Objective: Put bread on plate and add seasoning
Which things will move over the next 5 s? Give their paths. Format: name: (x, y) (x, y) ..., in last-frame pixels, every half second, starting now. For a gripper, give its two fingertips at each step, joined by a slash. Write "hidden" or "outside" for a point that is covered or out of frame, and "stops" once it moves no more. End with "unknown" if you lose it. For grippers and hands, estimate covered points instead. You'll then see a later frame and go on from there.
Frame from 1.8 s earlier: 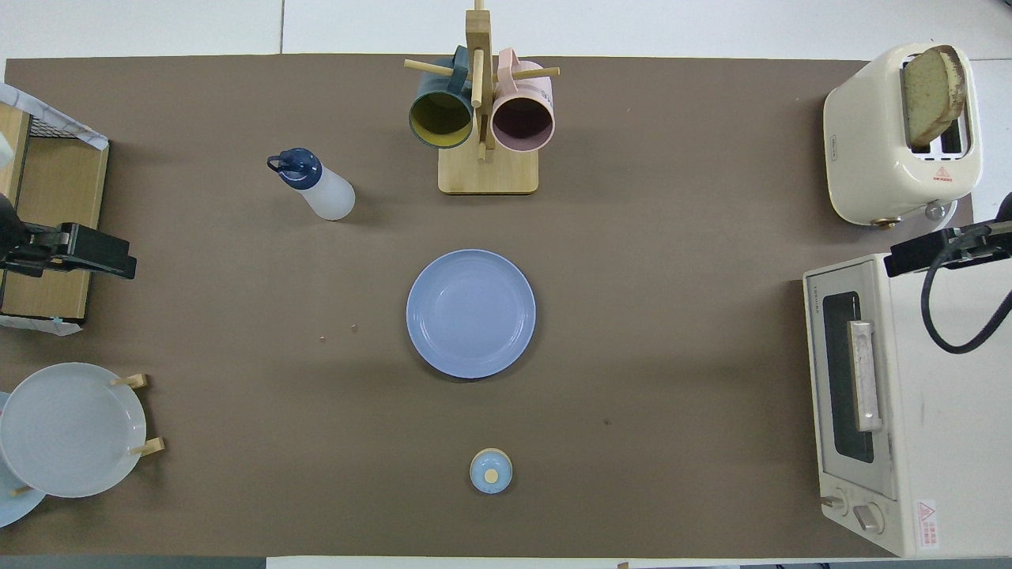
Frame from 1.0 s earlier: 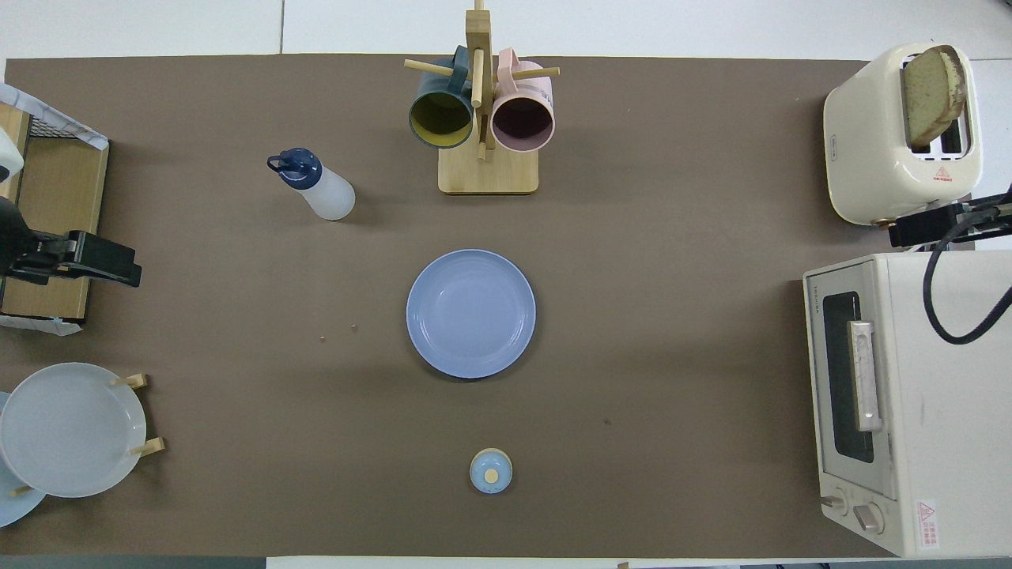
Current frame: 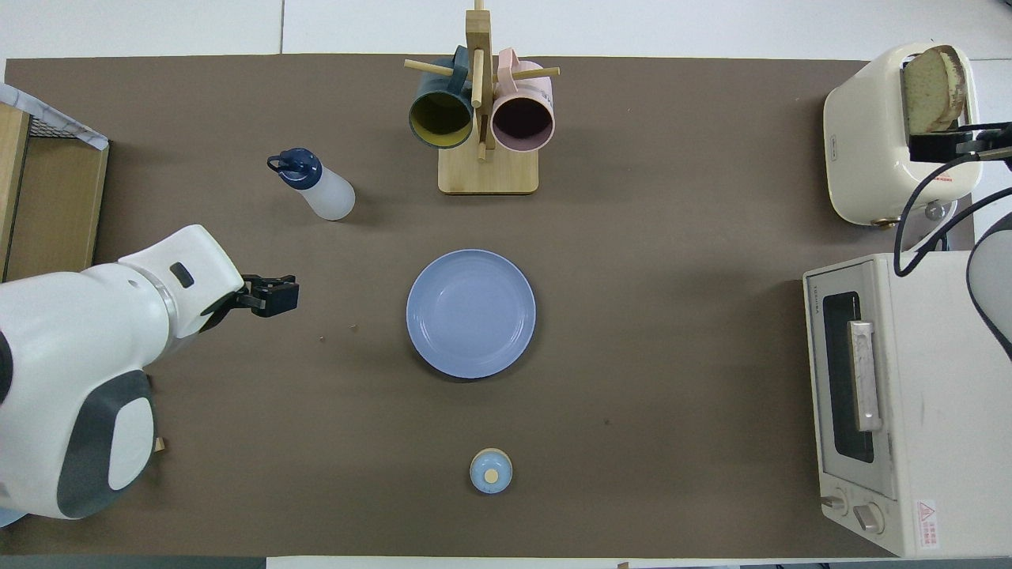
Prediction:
bread slice: (933, 100) (933, 100) (933, 100) (933, 100) (937, 97) (879, 153) (763, 218) (632, 275) (519, 291) (457, 292) (432, 310)
robot's left gripper: (287, 280)/(218, 267) (317, 289)/(255, 280) (342, 273)/(287, 272) (358, 254)/(305, 255) (361, 234)/(309, 236) (354, 218)/(301, 220) (345, 206)/(289, 207) (343, 191)/(287, 195) (348, 183)/(293, 188) stops
robot's right gripper: (1007, 128)/(920, 139) (1008, 110)/(924, 119) (1005, 85)/(923, 99) (979, 87)/(937, 97) (965, 86)/(956, 89) (914, 134)/(907, 137) (788, 211)/(781, 214) (643, 261)/(637, 263) (520, 284)/(514, 285) (461, 278)/(456, 279) (432, 308)/(427, 309)

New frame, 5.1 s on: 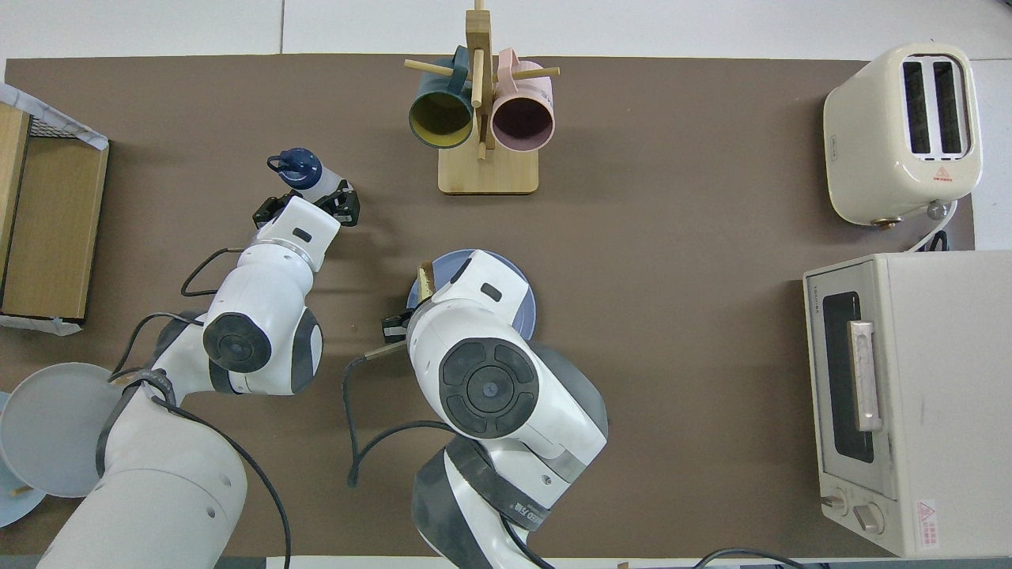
bread slice: (428, 313) (433, 313) (441, 317) (457, 316) (473, 318) (480, 319) (482, 318) (482, 318) (482, 318) (482, 318) hidden
seasoning bottle with blue cap: (315, 185) (315, 182) (305, 149) (292, 132) (277, 133) (262, 156) (254, 199) (258, 244) (262, 289) (261, 306) (265, 309)
robot's left gripper: (344, 183)/(299, 187) (338, 182)/(306, 184) (327, 152)/(298, 154) (313, 140)/(284, 143) (306, 147)/(275, 139) (276, 184)/(249, 164) (258, 226)/(238, 197) (246, 273)/(235, 240) (253, 321)/(248, 286) (249, 335)/(246, 299) (252, 337)/(250, 301)
robot's right gripper: (433, 307)/(428, 308) (438, 304)/(433, 305) (452, 312)/(447, 313) (484, 309)/(479, 309) (506, 321)/(501, 322) (534, 315)/(501, 318) (551, 312)/(490, 318) (550, 311)/(486, 317) (541, 315)/(469, 319) (481, 325)/(400, 320) (409, 353)/(325, 342)

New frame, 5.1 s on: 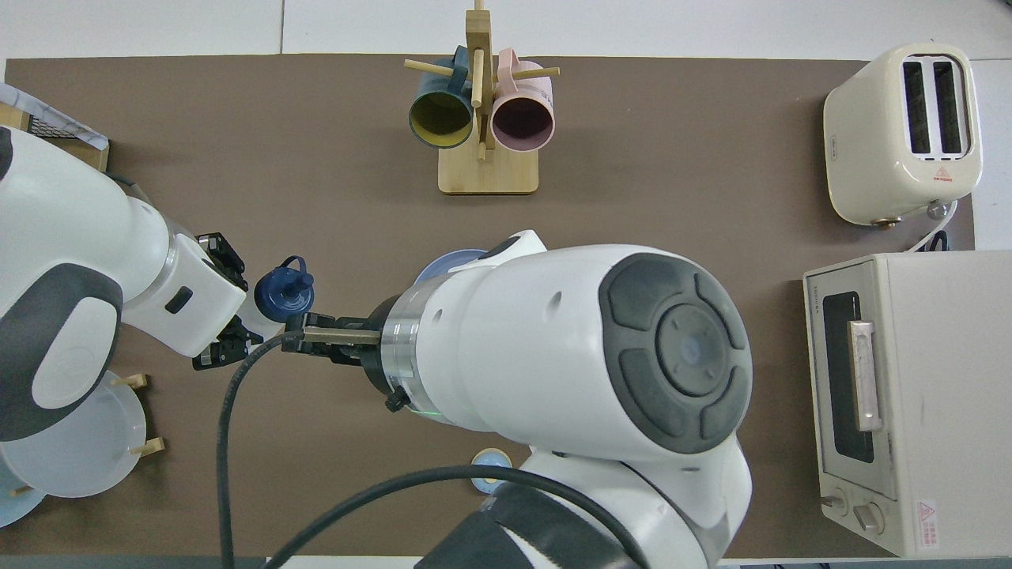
robot's right gripper: (399, 351)/(316, 340) (350, 329)/(291, 318) (341, 309)/(285, 297) (336, 301)/(290, 290) (333, 296)/(294, 286) (332, 299)/(293, 290) (321, 308)/(291, 301) (321, 307)/(290, 300) (321, 304)/(293, 297) (312, 301)/(301, 298) (314, 299)/(303, 296)

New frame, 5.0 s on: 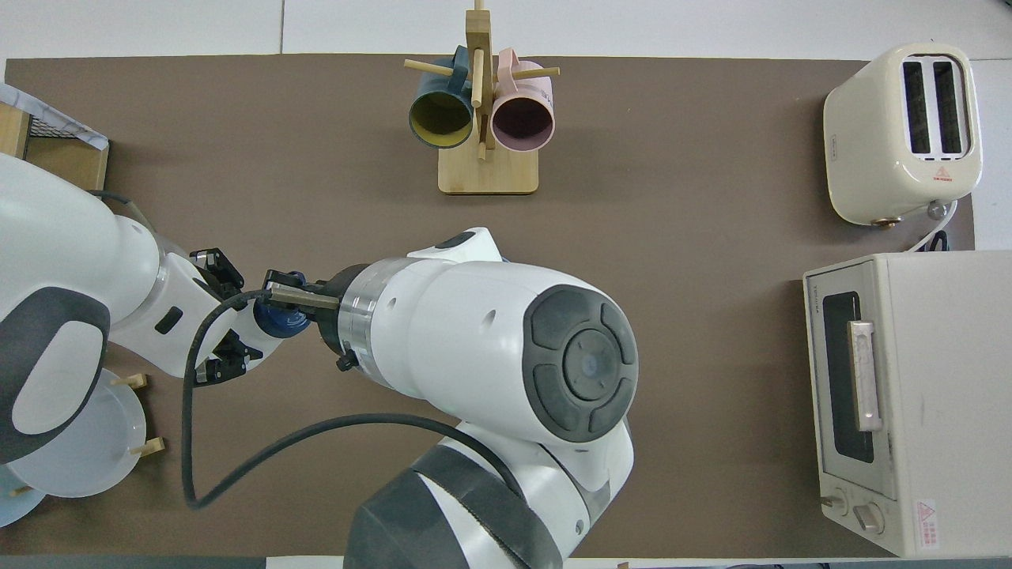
seasoning bottle with blue cap: (259, 324) (261, 321) (263, 321) (264, 321) (264, 321) (294, 311) (345, 315) (370, 327) (394, 342) (397, 351) (391, 342)
robot's left gripper: (251, 352)/(250, 315) (252, 349)/(251, 312) (254, 348)/(252, 312) (255, 349)/(253, 312) (253, 350)/(251, 313) (274, 337)/(271, 300) (312, 337)/(307, 299) (354, 346)/(351, 309) (384, 355)/(384, 321) (382, 373)/(387, 339) (366, 354)/(372, 321)
robot's right gripper: (314, 299)/(303, 296) (312, 293)/(302, 287) (327, 262)/(320, 255) (331, 260)/(326, 256) (463, 253)/(407, 234) (686, 228)/(616, 224) (867, 263)/(784, 267) (897, 264)/(811, 269) (922, 265)/(834, 270) stops

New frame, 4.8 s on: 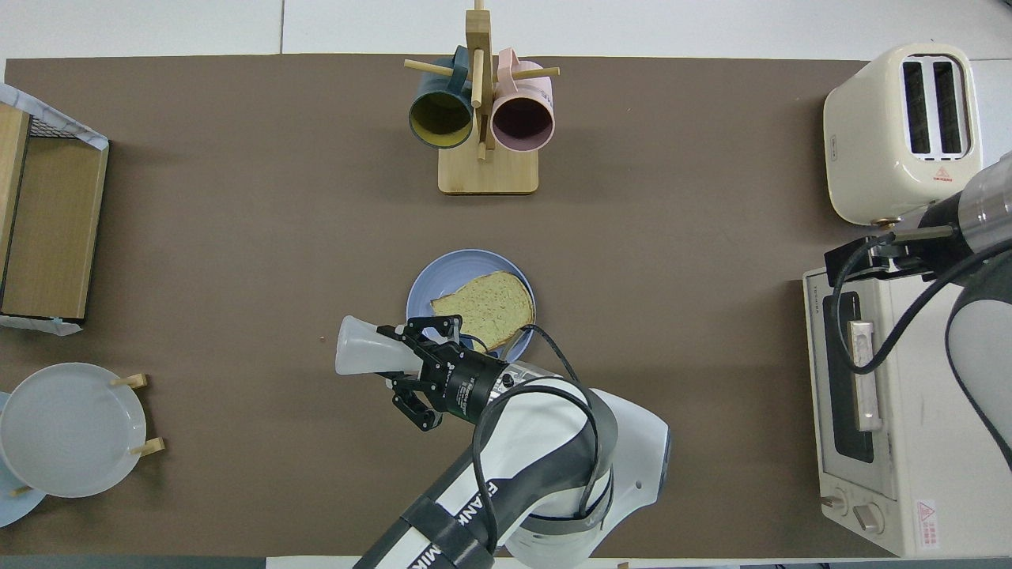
seasoning bottle with blue cap: (398, 349) (383, 334) (325, 291) (285, 271) (354, 325) (406, 361) (355, 309) (336, 281) (399, 332) (377, 313) (359, 295)
robot's left gripper: (374, 363)/(380, 329) (355, 346)/(363, 312) (304, 304)/(311, 269) (250, 277)/(254, 241) (331, 305)/(338, 272) (403, 391)/(414, 358) (320, 304)/(325, 270) (307, 278)/(312, 244) (381, 343)/(390, 310) (357, 324)/(363, 291) (332, 300)/(335, 267)
robot's right gripper: (922, 270)/(834, 276) (935, 270)/(847, 273) (939, 269)/(851, 272) (954, 267)/(865, 270) stops

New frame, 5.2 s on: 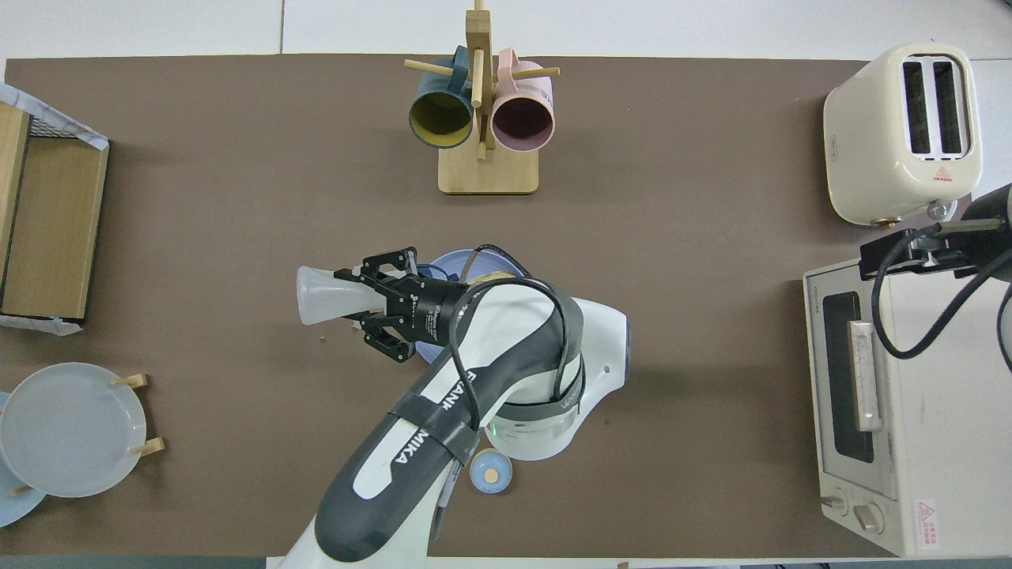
seasoning bottle with blue cap: (362, 297) (326, 262) hidden (228, 189) (226, 180) (249, 186) (272, 192) (288, 201) (294, 207) stops
robot's left gripper: (338, 308)/(337, 275) (290, 303)/(274, 266) (247, 248)/(220, 216) (232, 218)/(200, 194) (247, 204)/(212, 191) (276, 200)/(243, 195) (294, 198)/(264, 194) (311, 207)/(283, 203) (315, 213)/(287, 209) (314, 214)/(290, 211) (327, 221)/(271, 214)

